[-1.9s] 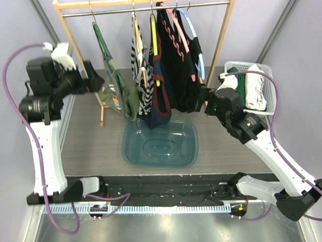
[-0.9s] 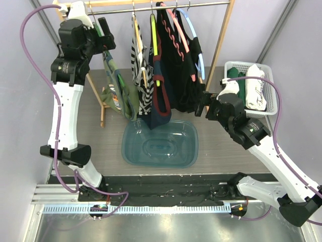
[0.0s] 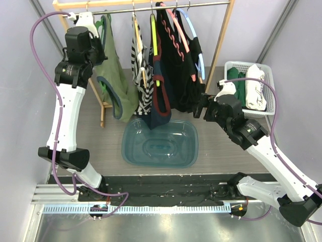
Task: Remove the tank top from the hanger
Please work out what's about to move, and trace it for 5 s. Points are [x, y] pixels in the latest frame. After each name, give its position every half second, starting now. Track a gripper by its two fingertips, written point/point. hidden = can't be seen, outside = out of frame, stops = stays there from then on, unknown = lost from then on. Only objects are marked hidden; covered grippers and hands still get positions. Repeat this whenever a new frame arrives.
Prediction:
olive green tank top: [115, 81] [113, 74] [108, 72] [103, 71] [106, 79] [129, 100] [137, 90] [141, 80] [145, 93] [148, 123] [150, 133]
green hanger: [100, 46] [98, 42] [85, 51] [72, 59] [62, 63] [99, 63] [112, 46] [115, 36] [124, 58] [134, 96] [137, 103]
robot's left gripper: [101, 49]/[102, 49] [99, 43]/[100, 43] [103, 74]/[104, 74] [88, 70]/[89, 71] [66, 83]/[67, 84] [89, 85]/[90, 87] [107, 60]/[108, 61] [103, 36]/[104, 37] [113, 69]/[114, 70] [123, 114]/[123, 115] [126, 112]/[127, 113]
robot's right gripper: [194, 108]/[211, 109] [194, 111]/[209, 112] [194, 111]/[209, 112] [194, 112]/[209, 114] [193, 112]/[209, 113] [194, 113]/[208, 114] [192, 117]/[205, 118] [189, 119]/[202, 120] [189, 119]/[202, 120] [190, 118]/[205, 117] [184, 113]/[197, 109]

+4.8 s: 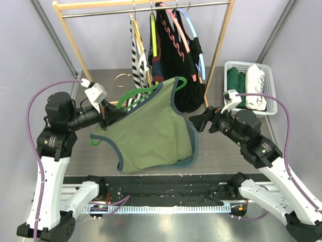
olive green tank top: [150, 132] [150, 135] [150, 137] [150, 137] [154, 137] [158, 137] [156, 142] [155, 146] stops
green hanger: [136, 101] [137, 105] [138, 107] [139, 109] [139, 112] [142, 115] [154, 119] [165, 122] [172, 125] [176, 128] [181, 131]
robot's left gripper: [126, 111]/[126, 112] [127, 114]/[127, 115] [128, 116]/[129, 117] [129, 118]/[129, 118] [128, 119]/[128, 119] [126, 123]/[126, 124] [131, 117]/[132, 118] [146, 112]/[147, 113] [152, 128]/[152, 129] [163, 127]/[162, 128] [165, 121]/[164, 135]
robot's right gripper: [190, 118]/[204, 115] [177, 108]/[188, 104] [174, 99]/[182, 96] [175, 97]/[176, 96] [191, 97]/[192, 97] [216, 97]/[217, 98] [200, 105]/[205, 106] [205, 107]/[219, 100] [194, 121]/[202, 106] [183, 135]/[185, 120] [185, 127]/[186, 126]

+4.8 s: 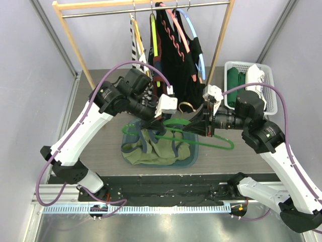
olive green tank top: [155, 146] [156, 146] [157, 145] [158, 144] [159, 143] [159, 141] [160, 143] [161, 146] stops
green hanger: [178, 131] [184, 132] [189, 129] [191, 124] [192, 124] [199, 132] [212, 138] [206, 139] [193, 139] [183, 138] [166, 130]
robot's left gripper: [165, 130]/[164, 131] [154, 99]/[159, 123] [139, 103]/[148, 125] [147, 107]/[155, 124] [154, 112]/[154, 113] [143, 100]/[143, 100] [148, 111]/[148, 112] [143, 104]/[150, 126] [151, 120]/[150, 144] [157, 131]/[154, 145] [157, 133]/[157, 134]
robot's right gripper: [183, 128]/[184, 126] [189, 127]/[189, 127] [190, 120]/[191, 119] [190, 117]/[190, 116] [191, 117]/[192, 117] [197, 125]/[197, 124] [227, 136]/[228, 135] [216, 132]/[217, 132] [192, 132]/[192, 131] [188, 130]/[188, 129] [188, 131]/[189, 127]

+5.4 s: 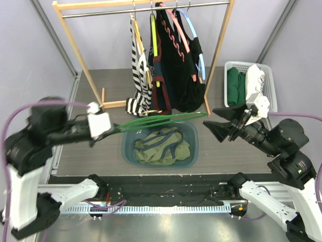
green hanger: [150, 122] [117, 107] [96, 98] [89, 81] [91, 79] [94, 69] [96, 54] [100, 49] [100, 45] [95, 46] [92, 47]
black and white striped tank top: [141, 75] [138, 73] [135, 72] [138, 74] stops
yellow-orange hanger: [142, 50] [135, 47] [130, 45] [135, 49] stops
robot's left gripper: [122, 128]/[122, 128] [85, 119]/[86, 120] [82, 117]/[83, 117] [97, 119]/[97, 119] [68, 102]/[69, 103] [87, 83]/[88, 83] [85, 66]/[85, 66] [92, 59]/[93, 59] [95, 56]/[95, 56] [91, 56]/[92, 56] [88, 60]/[88, 60]
robot's right gripper: [203, 120]/[212, 109] [204, 106]/[216, 99] [205, 106]/[216, 99] [203, 109]/[213, 102] [203, 110]/[214, 102] [202, 112]/[213, 105] [205, 114]/[216, 107] [205, 115]/[215, 107] [205, 116]/[215, 108] stops

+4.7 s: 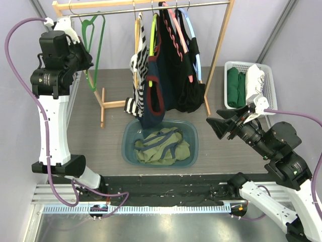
green hanger: [93, 46] [91, 48] [90, 49] [89, 49] [89, 49] [88, 49] [91, 48] [90, 48] [90, 48] [86, 51] [83, 70]
black and white striped tank top: [139, 75] [139, 75] [139, 75] [139, 75] [139, 75] [139, 75] [139, 74] [137, 70] [134, 70] [125, 73] [116, 88]
yellow-orange hanger: [136, 50] [136, 50] [136, 50] [136, 50] [136, 50] [136, 50] [138, 49] [137, 42] [128, 44] [116, 49] [105, 60]
wooden clothes rack: [148, 55] [148, 55] [148, 55] [148, 55] [148, 55] [148, 55] [148, 55] [148, 55] [148, 55] [148, 56] [143, 66]
robot's left gripper: [89, 57]/[90, 57] [87, 60]/[88, 60] [68, 66]/[93, 64] [46, 55]/[77, 56] [119, 57]/[141, 66] [122, 51]/[144, 59] [136, 59]/[137, 60] [131, 51]/[132, 51] [122, 56]/[123, 56] [107, 59]/[108, 59] [91, 74]/[93, 75]
robot's right gripper: [207, 117]/[216, 110] [207, 117]/[217, 110] [206, 118]/[216, 110] [203, 115]/[213, 109] [197, 115]/[207, 109] [197, 115]/[206, 110] [199, 116]/[208, 110] [199, 117]/[208, 111] [199, 117]/[208, 112] stops

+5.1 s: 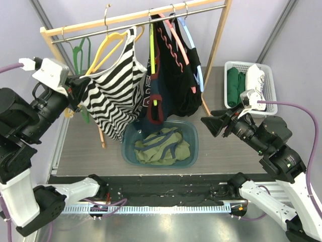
green hanger: [83, 74] [77, 77] [79, 56] [76, 44] [74, 50] [74, 47] [74, 47] [74, 51] stops
black and white striped tank top: [115, 91] [125, 86] [125, 81] [124, 77] [118, 83] [117, 85] [123, 89] [132, 95] [142, 102] [146, 111] [149, 121]
yellow-orange hanger: [103, 62] [116, 54] [119, 45] [118, 43] [110, 58] [109, 59] [119, 65] [135, 75] [151, 85] [156, 93] [158, 102]
wooden clothes rack: [142, 68] [141, 68] [139, 59] [137, 51] [135, 57] stops
robot's left gripper: [90, 75]/[91, 76] [109, 60]/[110, 60] [112, 50]/[113, 50] [118, 46]/[119, 46] [100, 69]/[101, 69] [108, 77]/[109, 78] [80, 66]/[81, 67] [76, 58]/[77, 60] [120, 88]/[121, 89] [132, 108]/[132, 109] [132, 111]/[132, 112]
robot's right gripper: [201, 117]/[211, 111] [201, 117]/[211, 111] [205, 114]/[215, 109] [206, 111]/[216, 107] [203, 109]/[213, 106] [204, 108]/[215, 105] [205, 108]/[215, 105] [205, 109]/[216, 106] [212, 107]/[223, 104] [210, 107]/[220, 102] [194, 109]/[201, 104]

